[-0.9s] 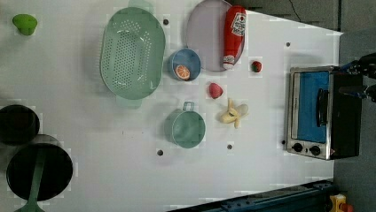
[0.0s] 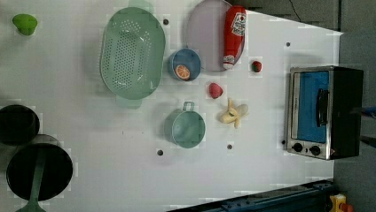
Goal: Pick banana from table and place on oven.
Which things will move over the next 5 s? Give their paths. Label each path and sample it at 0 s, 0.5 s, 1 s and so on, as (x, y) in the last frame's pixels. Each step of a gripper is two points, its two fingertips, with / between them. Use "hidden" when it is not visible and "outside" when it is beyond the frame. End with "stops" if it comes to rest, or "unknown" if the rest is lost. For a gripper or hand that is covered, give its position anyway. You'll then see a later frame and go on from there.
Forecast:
peeled toy banana: (234, 114) (234, 114) (234, 114) (234, 118) (235, 118) (240, 110) (290, 95) hidden (374, 118) (361, 118) (349, 118)
black robot gripper: (350, 111)/(358, 138) (275, 109)/(289, 132) (242, 115)/(256, 134) (231, 115)/(244, 131) (226, 113)/(236, 126) (233, 106)/(241, 117) (283, 90)/(292, 101) outside outside outside (344, 104)/(359, 121)

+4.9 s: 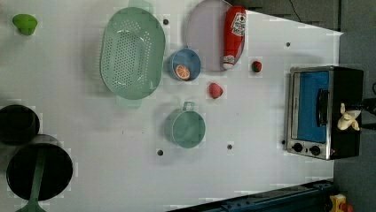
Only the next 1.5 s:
black robot gripper: (344, 108)/(359, 125) (345, 93)/(358, 109) (353, 98)/(364, 121) (361, 103)/(371, 132)

